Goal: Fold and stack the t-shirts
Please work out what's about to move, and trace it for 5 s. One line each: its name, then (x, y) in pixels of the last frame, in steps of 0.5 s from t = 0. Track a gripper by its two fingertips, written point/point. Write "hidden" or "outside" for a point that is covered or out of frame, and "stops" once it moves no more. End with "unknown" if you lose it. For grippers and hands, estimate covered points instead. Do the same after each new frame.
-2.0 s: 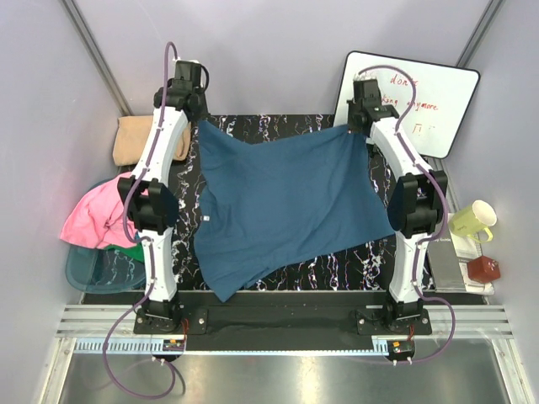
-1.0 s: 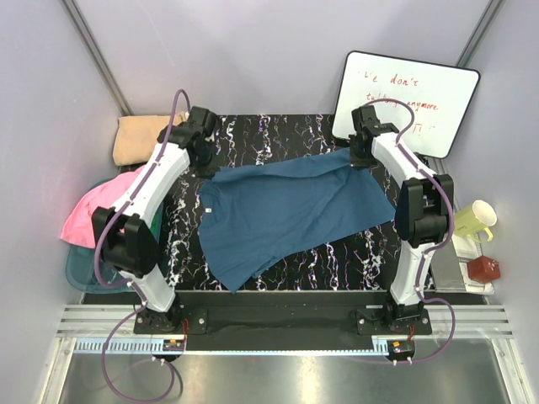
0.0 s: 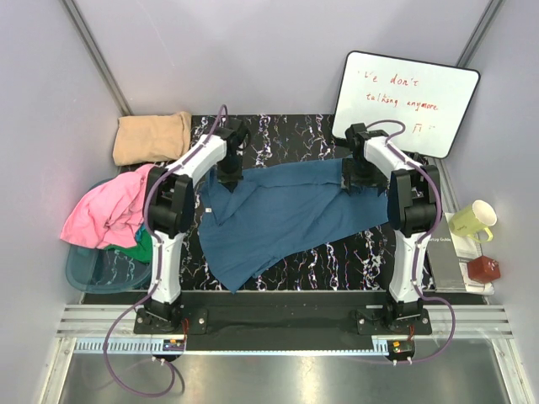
blue t-shirt: (284, 214) (284, 214) (285, 214) (285, 214) (285, 214) (285, 214) (289, 214) (295, 214) stops
robot's left gripper: (232, 190)/(232, 190) (240, 180)/(240, 180) (244, 191)/(244, 191) (258, 201)/(258, 201) (206, 169)/(232, 168) (214, 175)/(214, 175) (200, 174)/(200, 174) (199, 173)/(220, 168) (230, 183)/(242, 181) (221, 178)/(229, 177) (210, 171)/(210, 171)
robot's right gripper: (352, 195)/(378, 195) (353, 191)/(379, 191) (353, 187)/(379, 187) (352, 184)/(379, 184) (347, 170)/(373, 171) (347, 173)/(359, 174) (359, 172)/(359, 172) (367, 172)/(367, 172) stops

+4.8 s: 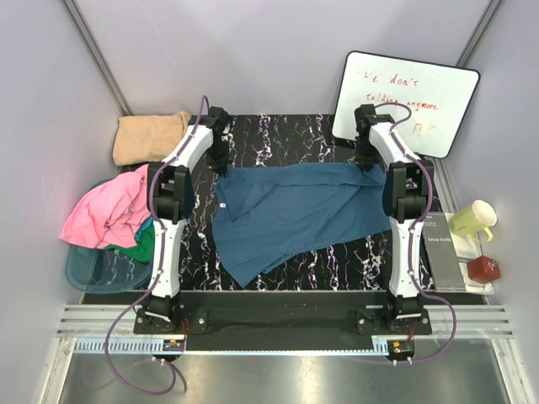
blue t-shirt: (295, 214) (289, 208) (289, 204) (290, 204) (290, 204) (288, 202) (282, 199) (280, 203) (280, 204) (280, 203) (280, 199)
robot's left gripper: (223, 175)/(223, 175) (189, 167)/(202, 163) (200, 165)/(225, 161) (235, 192)/(235, 192) (231, 217)/(231, 217) (213, 211)/(213, 211) (203, 204)/(203, 204) stops
robot's right gripper: (365, 172)/(365, 172) (356, 170)/(356, 170) (353, 160)/(366, 162) (354, 161)/(380, 164) (356, 156)/(382, 158) (359, 162)/(383, 169) (356, 173)/(368, 178) (363, 187)/(373, 192) (366, 185)/(376, 191) (365, 171)/(373, 176) (370, 156)/(370, 156)

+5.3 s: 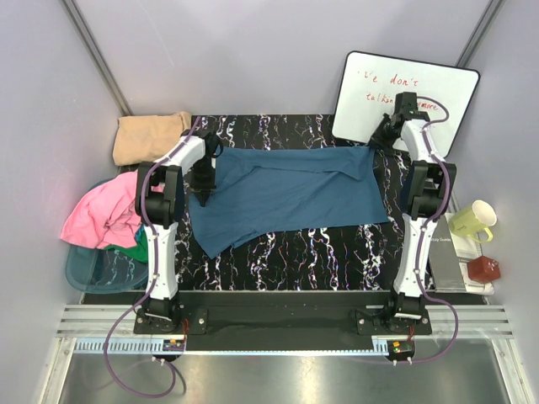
robot's left gripper: (204, 206)/(204, 206) (203, 207)/(203, 207) (203, 207)/(203, 207) (203, 208)/(203, 208) (203, 208)/(203, 208) (203, 208)/(203, 208) (203, 208)/(203, 208) (197, 207)/(208, 207) (221, 204)/(249, 213) (215, 248)/(239, 259) (236, 253)/(257, 264)
robot's right gripper: (368, 146)/(368, 147) (364, 138)/(380, 150) (361, 166)/(381, 175) (351, 176)/(373, 175) (361, 181)/(373, 179) (366, 175)/(366, 175) (366, 176)/(366, 176) (358, 159)/(374, 157) (367, 156)/(395, 157) (367, 176)/(397, 179) (369, 185)/(400, 189)

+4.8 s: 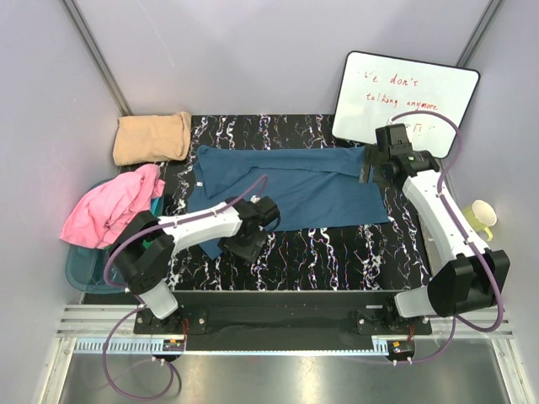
robot's left gripper: (227, 252)/(245, 261) (239, 248)/(260, 260) (238, 239)/(259, 249) (239, 237)/(239, 237) (238, 229)/(238, 229) (235, 244)/(237, 245) (230, 245)/(242, 250) (232, 254)/(246, 261) (243, 258)/(243, 258) (242, 248)/(242, 248) (241, 246)/(241, 246)
robot's right gripper: (369, 180)/(399, 185) (369, 185)/(400, 189) (370, 186)/(400, 189) (370, 186)/(400, 189) (369, 187)/(400, 189) (367, 188)/(397, 190) (365, 188)/(395, 190) (364, 189)/(394, 191) (364, 189)/(394, 191) (363, 192)/(392, 195) (374, 218)/(395, 238)

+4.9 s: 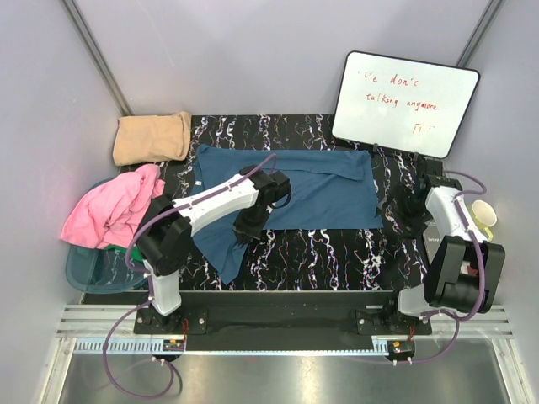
blue t-shirt: (279, 199) (279, 199) (279, 198) (278, 196) (277, 187) (277, 180) stops
robot's left gripper: (242, 245)/(242, 245) (240, 246)/(240, 246) (241, 240)/(241, 240) (240, 234)/(240, 234) (234, 209)/(234, 209) (220, 180)/(220, 180) (208, 168)/(224, 177) (189, 175)/(214, 187) (199, 199)/(226, 203) (198, 194)/(225, 192) (200, 197)/(217, 187)
robot's right gripper: (376, 217)/(398, 235) (365, 221)/(377, 237) (368, 223)/(372, 228) (367, 221)/(367, 221) (373, 202)/(373, 202) (372, 190)/(372, 190) (360, 174)/(360, 174) (350, 167)/(364, 179) (351, 163)/(366, 175) (349, 163)/(364, 175) (350, 158)/(365, 170)

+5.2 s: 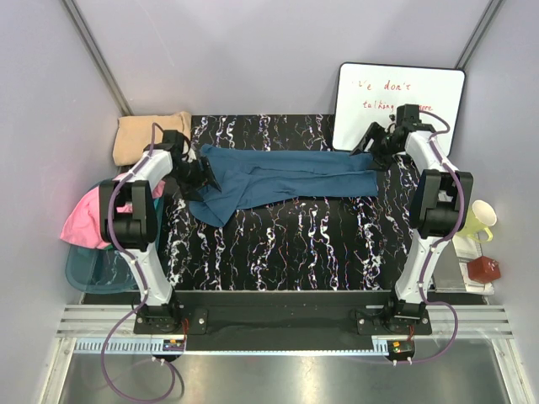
blue t-shirt: (278, 179) (278, 179) (278, 179) (278, 179) (279, 178) (279, 177) (280, 177) (280, 177) (278, 181) (275, 190) (275, 190)
robot's left gripper: (203, 200)/(220, 190) (198, 201)/(217, 191) (202, 201)/(210, 197) (204, 194)/(204, 194) (198, 159)/(198, 159) (209, 151)/(212, 149) (200, 150)/(223, 141) (240, 175)/(240, 175) (240, 193)/(240, 193) (233, 196)/(233, 196) (224, 191)/(224, 191)
robot's right gripper: (351, 155)/(366, 167) (351, 153)/(366, 166) (351, 151)/(366, 163) (353, 147)/(368, 159) (353, 146)/(368, 158) (353, 151)/(369, 163) (343, 165)/(366, 173) (344, 176)/(344, 176) (342, 187)/(342, 187) (310, 231)/(310, 231) (309, 186)/(309, 186)

